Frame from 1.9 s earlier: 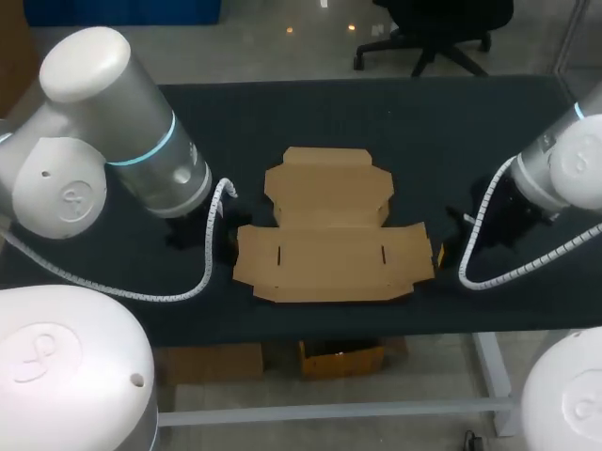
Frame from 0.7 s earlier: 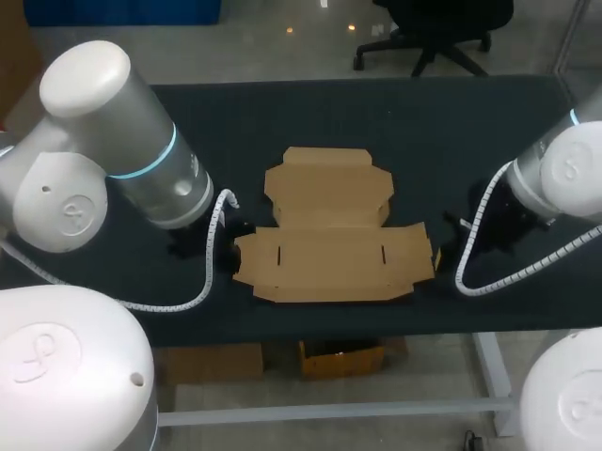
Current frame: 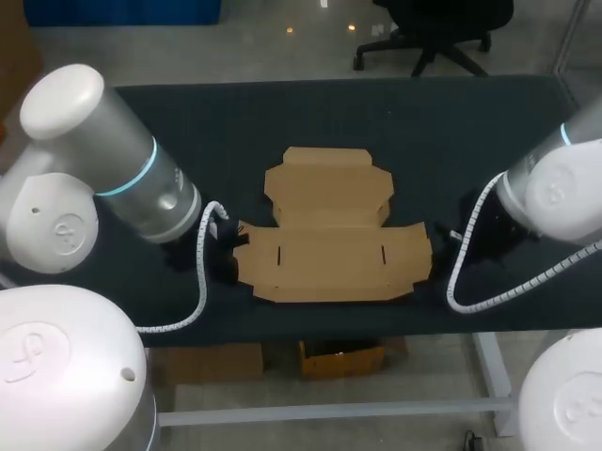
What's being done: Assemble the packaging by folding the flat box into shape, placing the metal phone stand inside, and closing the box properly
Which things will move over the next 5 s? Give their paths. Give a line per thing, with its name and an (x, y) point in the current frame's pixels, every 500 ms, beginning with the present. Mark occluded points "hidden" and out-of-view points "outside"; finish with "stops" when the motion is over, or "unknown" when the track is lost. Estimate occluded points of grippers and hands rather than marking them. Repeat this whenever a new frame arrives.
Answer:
robot's left gripper: (230, 276) (230, 281) (231, 284) (231, 286) (231, 290) (231, 292) (233, 293) (237, 295) (240, 295) stops
robot's right gripper: (437, 275) (434, 282) (435, 287) (436, 293) (434, 292) (431, 291) (429, 289) (426, 288) (424, 289) (423, 290) (419, 288)

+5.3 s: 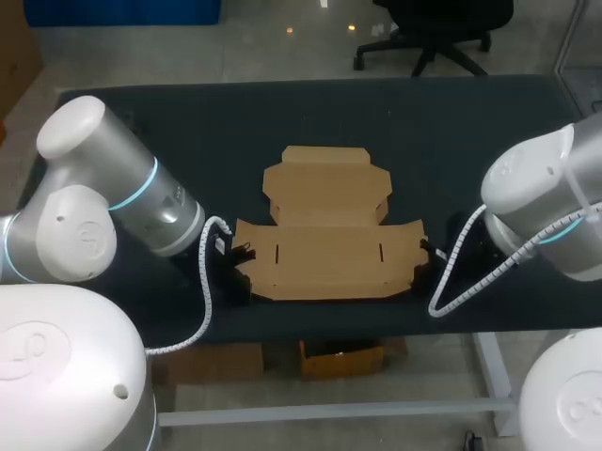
robot's left gripper: (244, 294) (244, 294) (244, 295) (243, 295) (244, 295) (245, 295) (249, 292) (253, 291) (259, 290) (266, 284) (269, 285)
robot's right gripper: (417, 287) (416, 288) (413, 287) (412, 288) (409, 285) stops

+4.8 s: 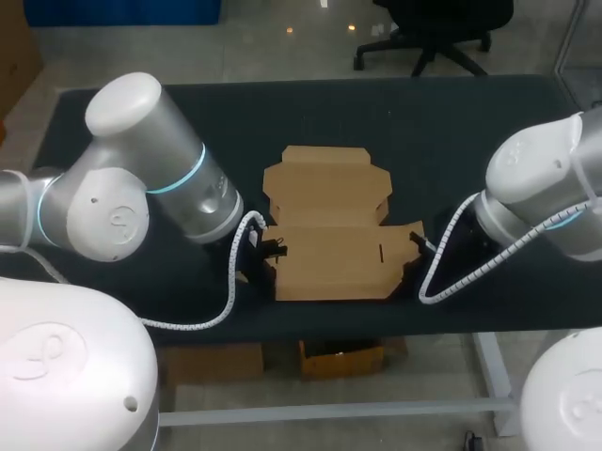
robot's left gripper: (268, 284) (271, 287) (275, 290) (279, 290) (280, 291) (280, 291) (283, 288) (285, 292) (290, 292) stops
robot's right gripper: (406, 286) (402, 286) (398, 286) (394, 284) (389, 286) (386, 288) (384, 288) (382, 290) stops

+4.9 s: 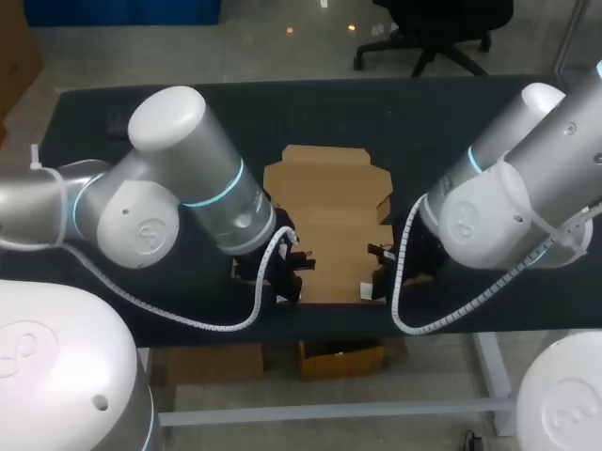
robot's left gripper: (293, 292) (293, 295) (295, 298) (295, 296) (291, 292) (289, 291) (284, 284) (267, 272) (247, 263) (234, 256) (224, 241)
robot's right gripper: (380, 293) (379, 294) (379, 297) (379, 296) (383, 296) (385, 295) (392, 293) (410, 286) (428, 276) (450, 263) (461, 242)

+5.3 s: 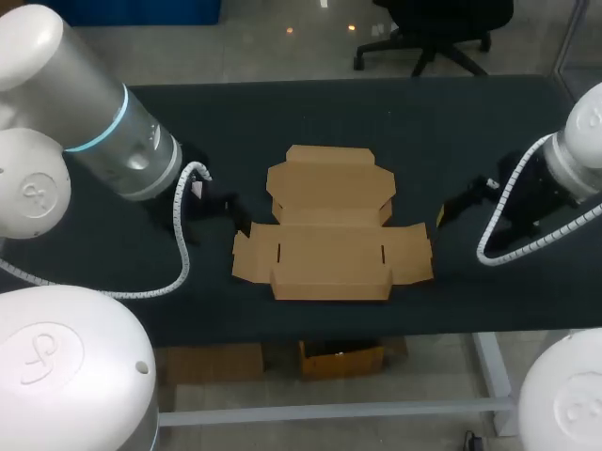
robot's left gripper: (219, 231) (210, 225) (211, 224) (210, 214) (209, 194) (211, 180) (214, 175) (219, 165) (219, 156) (223, 151) (226, 149)
robot's right gripper: (466, 235) (473, 234) (474, 234) (477, 215) (473, 201) (455, 190) (452, 189) (439, 181) (427, 179) (419, 186) (411, 183)

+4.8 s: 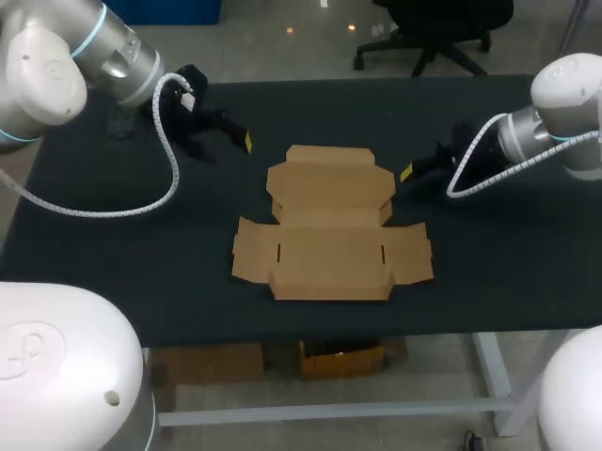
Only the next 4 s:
brown cardboard box: (332, 227) (332, 227) (331, 227) (330, 227) (329, 226) (330, 223) (331, 219) (332, 214) (333, 209)
robot's left gripper: (226, 149) (227, 148) (227, 148) (225, 147) (225, 148) (227, 149) (229, 150) (233, 152) (243, 153)
robot's right gripper: (414, 184) (405, 183) (398, 182) (390, 183) (385, 183) (386, 180) (387, 175) (391, 168) (392, 160)

